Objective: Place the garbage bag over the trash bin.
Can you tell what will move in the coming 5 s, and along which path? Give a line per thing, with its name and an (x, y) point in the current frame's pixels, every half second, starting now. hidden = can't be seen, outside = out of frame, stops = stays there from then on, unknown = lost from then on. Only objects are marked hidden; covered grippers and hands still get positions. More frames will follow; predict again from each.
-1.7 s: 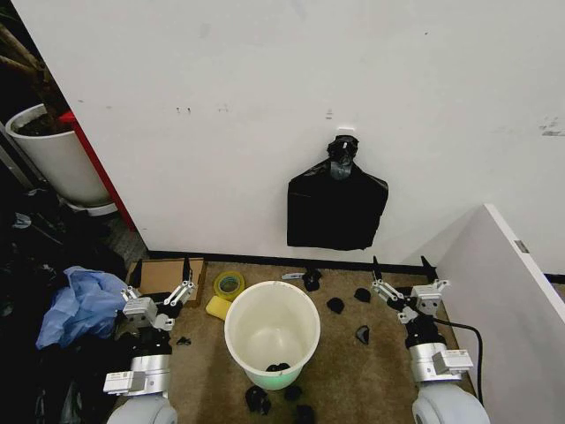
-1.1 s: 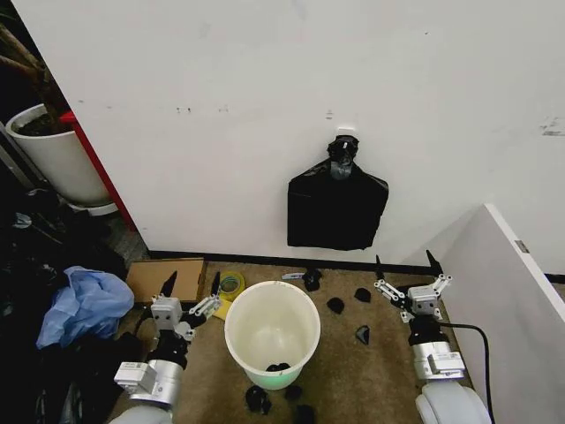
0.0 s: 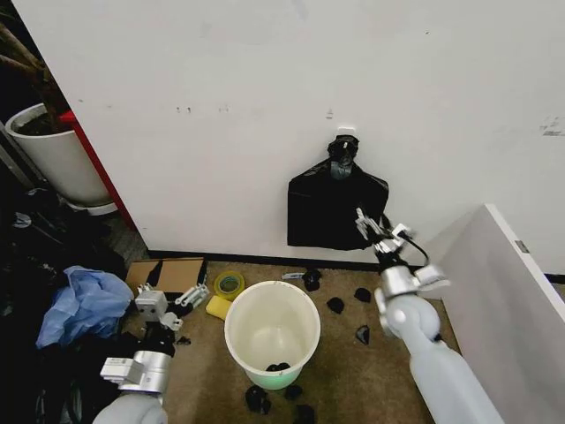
black garbage bag: (336, 203) (336, 203) (336, 203) (336, 203) (337, 203) (338, 204) (338, 218) (331, 255) (318, 295) (335, 307) (332, 292)
robot's right gripper: (366, 208) (349, 172) (337, 180) (341, 173) (342, 173) (345, 205) (333, 270) (317, 330) (315, 321) (316, 315) (308, 291)

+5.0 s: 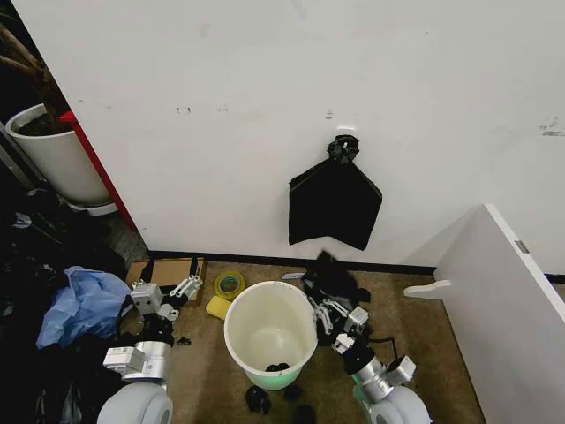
black garbage bag: (332, 292) (313, 343) (299, 376) (283, 350) (270, 304) (268, 293) (269, 305) (266, 312) (263, 304) stops
robot's left gripper: (173, 264) (187, 252) (232, 303) (147, 236) (204, 275) (245, 295) (255, 322) (231, 330) (241, 338) (247, 341) (255, 345)
robot's right gripper: (308, 291) (254, 392) outside (274, 298) (273, 243) (253, 278) (249, 266) (267, 260) (261, 256) stops

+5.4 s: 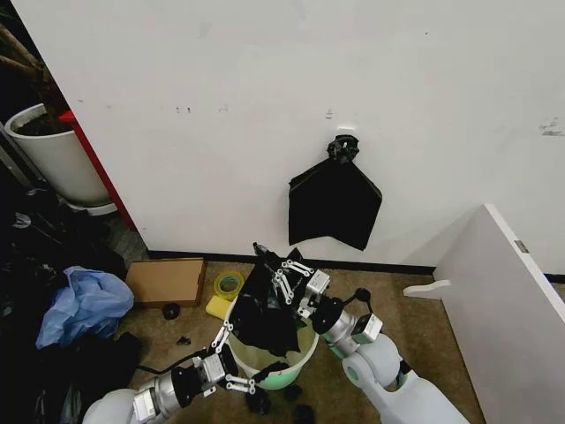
black garbage bag: (267, 307) (266, 306) (264, 305) (261, 305) (260, 302) (258, 296) (251, 289) (246, 285) (247, 285) (244, 283) (241, 281)
robot's left gripper: (258, 345) (246, 313) (236, 298) (218, 285) (215, 272) (213, 266) (205, 259) (202, 257) (205, 257) (206, 254) (203, 251)
robot's right gripper: (265, 257) (264, 260) (264, 264) (270, 268) (295, 258) (299, 300) (277, 331) (295, 301) (271, 327) (262, 329) (263, 320)

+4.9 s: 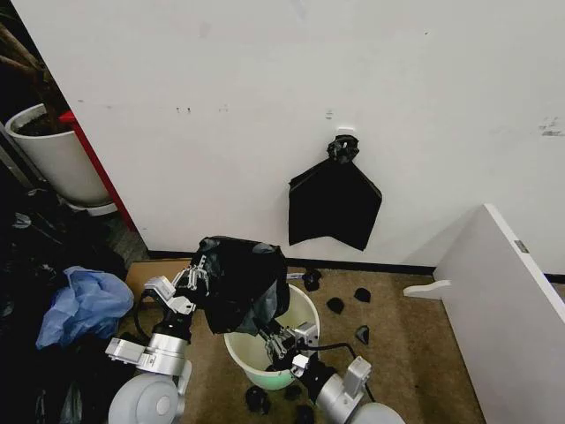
black garbage bag: (241, 283) (242, 275) (257, 275) (260, 296) (275, 311) (270, 321) (264, 331) (261, 339) (262, 343) (267, 341) (265, 333)
robot's left gripper: (203, 252) (193, 248) (198, 264) (212, 282) (243, 304) (216, 318) (205, 328) (195, 346) (189, 340) (199, 358) (217, 369)
robot's right gripper: (263, 322) (265, 305) (294, 265) (298, 288) (306, 312) (295, 367) (297, 376) (310, 401) (327, 409) (326, 399) (338, 387)

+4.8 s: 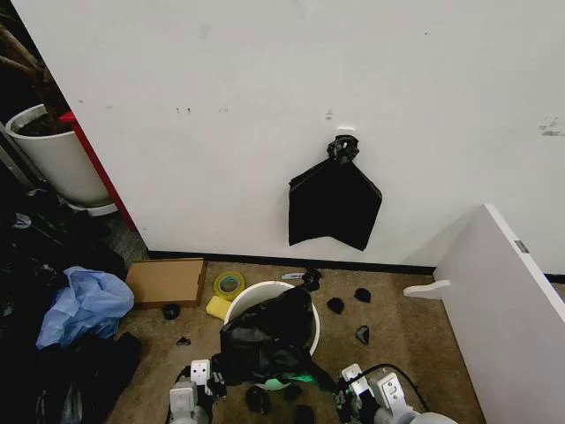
black garbage bag: (269, 340) (260, 322) (258, 306) (262, 298) (262, 295) (264, 288) (266, 287) (266, 288) (264, 288) (261, 289) (272, 312)
robot's left gripper: (215, 368) (208, 345) (211, 304) (208, 293) (192, 299) (192, 306) (201, 293) (212, 295) (219, 299) (204, 280) (227, 301)
robot's right gripper: (334, 390) (327, 374) (295, 301) (305, 277) (308, 266) (312, 261) (308, 265) (306, 265) (305, 266) (309, 295) (310, 308)

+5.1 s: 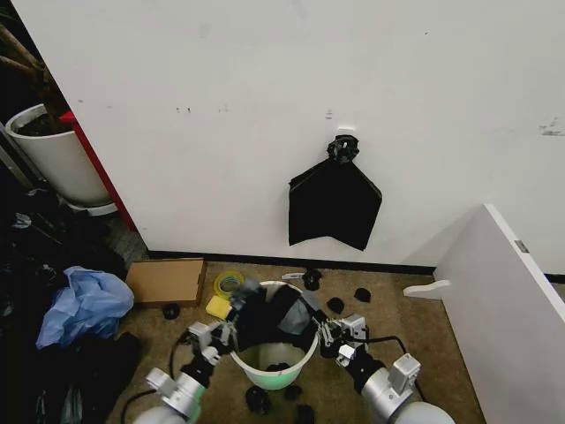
black garbage bag: (274, 316) (260, 322) (260, 348) (262, 351) (264, 354) (261, 353) (258, 352) (259, 352) (261, 353) (264, 352) (266, 341)
robot's left gripper: (233, 307) (202, 318) (196, 339) (206, 346) (209, 349) (204, 349) (165, 350) (210, 360) (202, 348) (174, 314) (154, 274)
robot's right gripper: (311, 310) (308, 365) (322, 407) (338, 397) (337, 383) (334, 391) (375, 412) (333, 335) (314, 298) (303, 293) (305, 298)

